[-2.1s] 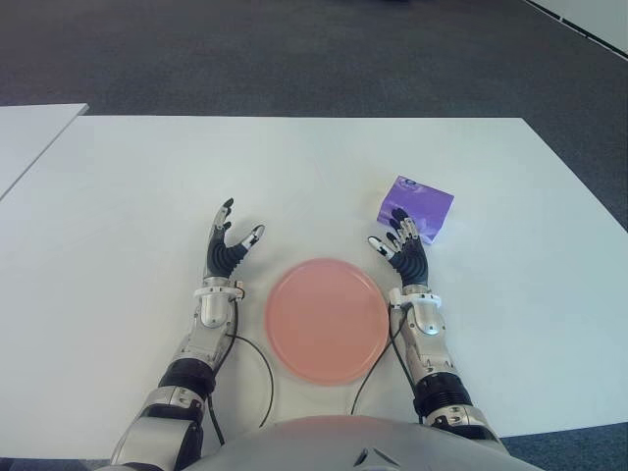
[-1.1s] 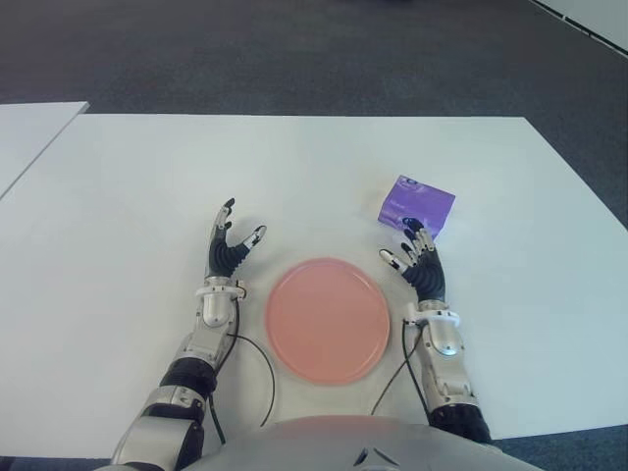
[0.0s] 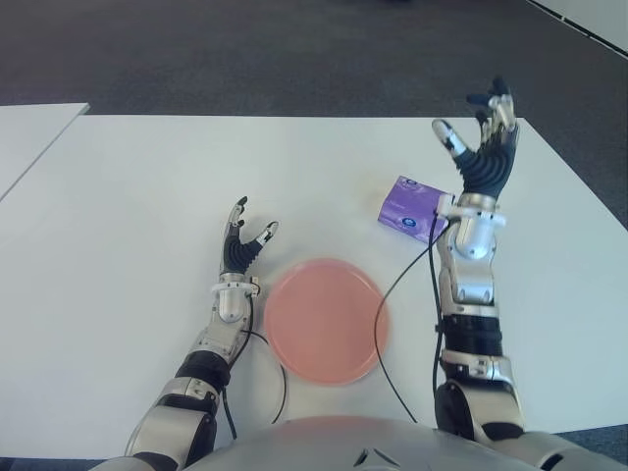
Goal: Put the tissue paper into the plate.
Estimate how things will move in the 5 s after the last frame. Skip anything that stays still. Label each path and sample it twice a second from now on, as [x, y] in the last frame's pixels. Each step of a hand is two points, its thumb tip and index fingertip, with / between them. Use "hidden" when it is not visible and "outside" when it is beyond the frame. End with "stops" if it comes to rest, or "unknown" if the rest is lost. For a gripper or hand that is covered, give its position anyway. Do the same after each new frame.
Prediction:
right robot hand: [436, 123]/[498, 79] [414, 95]/[478, 20] [386, 118]/[418, 37] [382, 149]/[392, 105] [381, 170]/[388, 135] [379, 173]/[388, 138] [377, 180]/[386, 148] [371, 186]/[382, 155] [365, 191]/[378, 163] [364, 185]/[377, 159] [366, 182]/[381, 154]

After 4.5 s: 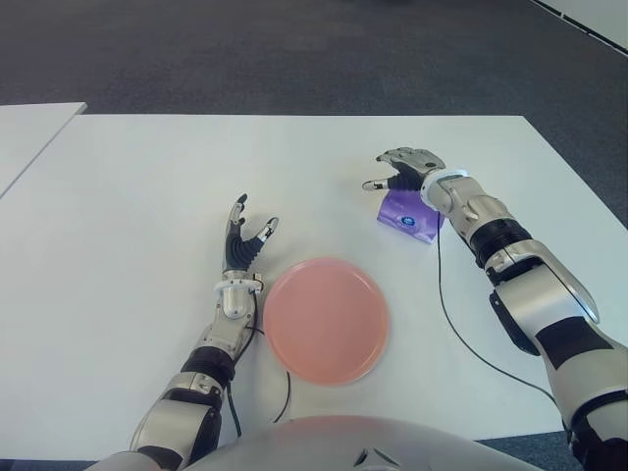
right robot hand: [364, 185]/[377, 159] [366, 182]/[381, 154] [369, 181]/[384, 152] [380, 190]/[395, 166] [389, 198]/[404, 178] [389, 197]/[405, 180] [386, 202]/[404, 183] [385, 206]/[402, 184] [383, 219]/[398, 186] [379, 236]/[388, 194] [378, 244]/[377, 198]

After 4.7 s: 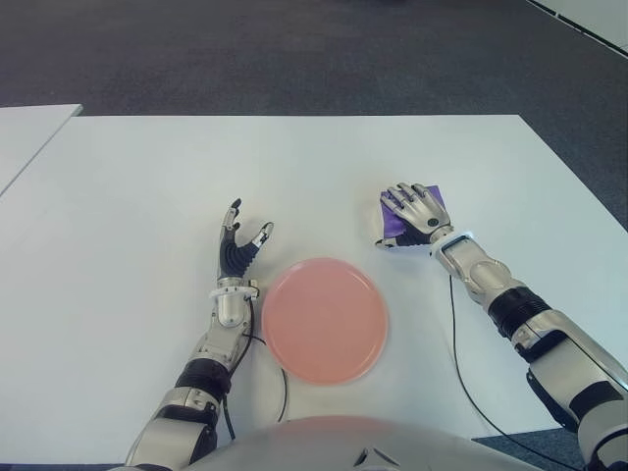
purple tissue pack: [414, 214] [408, 212] [402, 209] [404, 207] [413, 205] [420, 204] stops
right robot hand: [377, 243]/[382, 198] [378, 244]/[375, 197] [379, 245]/[367, 196] [381, 239]/[371, 192] [381, 236]/[380, 188] [388, 217]/[399, 175] [410, 183]/[420, 150] [428, 162]/[436, 122] [443, 150]/[454, 104] [432, 169]/[441, 124] [414, 196]/[419, 152]

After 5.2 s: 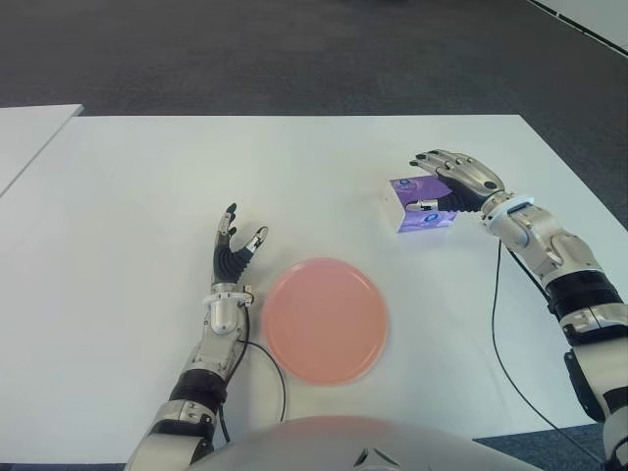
purple tissue pack: [422, 203] [422, 203] [423, 204] [422, 206] [421, 206] [420, 209] [415, 213] [411, 215] [409, 215] [407, 221] [388, 222]
right robot hand: [407, 207]/[410, 163] [403, 224]/[408, 183] [404, 232]/[408, 189] [405, 235]/[407, 191] [404, 237]/[405, 192] [400, 240]/[402, 194] [393, 237]/[397, 197] [389, 235]/[392, 198] [388, 234]/[391, 198] [384, 240]/[394, 201] [367, 238]/[380, 200]

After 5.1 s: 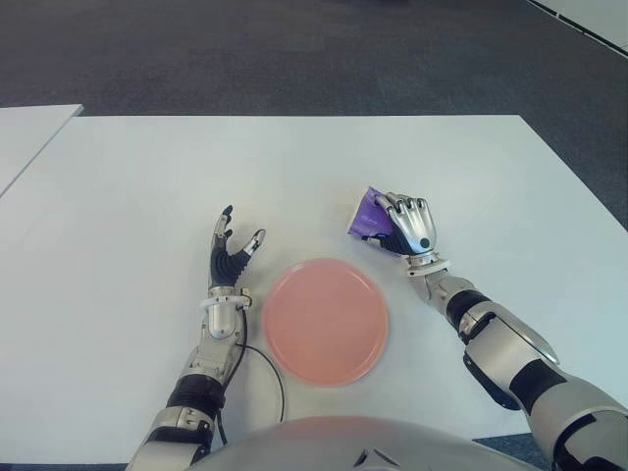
purple tissue pack: [384, 222] [378, 203] [387, 178] [398, 147] [377, 154] [366, 201] [355, 248] [359, 271] [357, 286] [351, 285] [346, 285]
right robot hand: [363, 237]/[376, 199] [358, 217]/[382, 182] [367, 185]/[401, 153] [376, 157]/[419, 121] [356, 172]/[396, 126] [351, 224]/[370, 173] [346, 275]/[344, 221] [348, 297]/[338, 243] [349, 313]/[335, 261] [343, 313]/[329, 264] [336, 315]/[323, 266]

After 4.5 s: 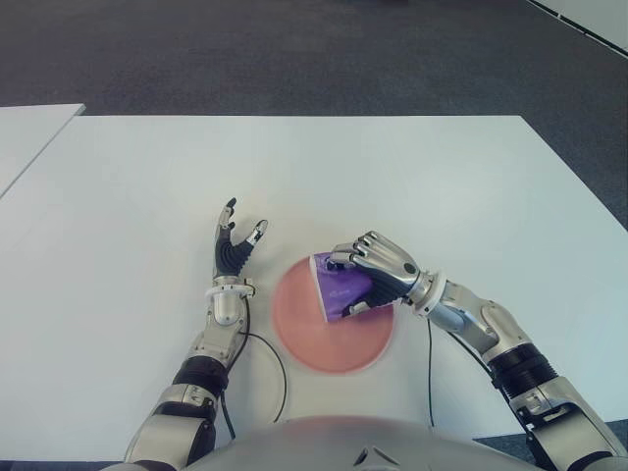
purple tissue pack: [351, 285] [346, 285] [341, 285] [336, 286] stops
right robot hand: [343, 313]/[329, 264] [336, 315]/[323, 266] [329, 317]/[318, 267] [323, 320]/[314, 270] [324, 322]/[314, 270] [330, 297]/[320, 244] [347, 218]/[350, 167] [404, 138]/[407, 120] [447, 99]/[432, 99] [415, 169]/[419, 155] [387, 215]/[408, 193]

